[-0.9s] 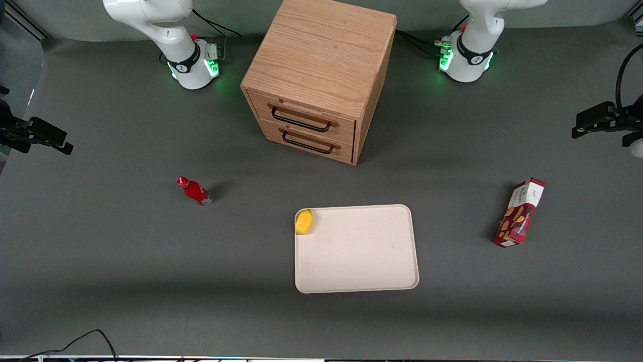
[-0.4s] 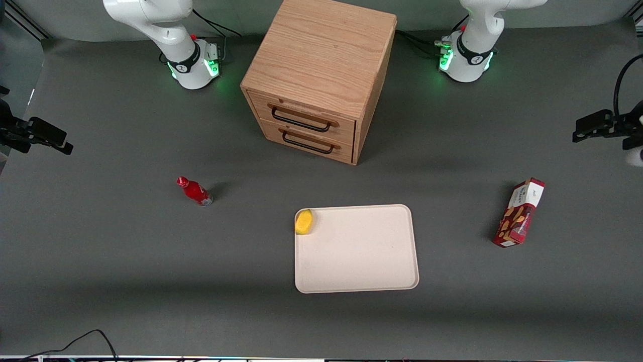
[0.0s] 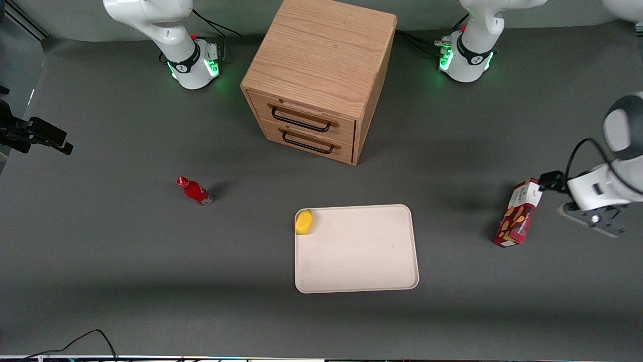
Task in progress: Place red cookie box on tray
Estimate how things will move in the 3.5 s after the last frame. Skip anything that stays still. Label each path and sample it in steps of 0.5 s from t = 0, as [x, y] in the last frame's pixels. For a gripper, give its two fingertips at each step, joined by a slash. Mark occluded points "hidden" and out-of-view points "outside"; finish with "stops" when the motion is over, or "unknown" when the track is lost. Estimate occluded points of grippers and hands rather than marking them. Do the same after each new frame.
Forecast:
red cookie box: [518, 213] [518, 213] [527, 211] [535, 195] [467, 219] [409, 238] stops
right gripper: [540, 188]/[540, 180] [510, 208]/[511, 199] [515, 210]/[517, 201] [527, 198]/[527, 189] [457, 220]/[459, 211] [407, 234]/[409, 225] [467, 197]/[468, 188] [526, 160]/[527, 151]

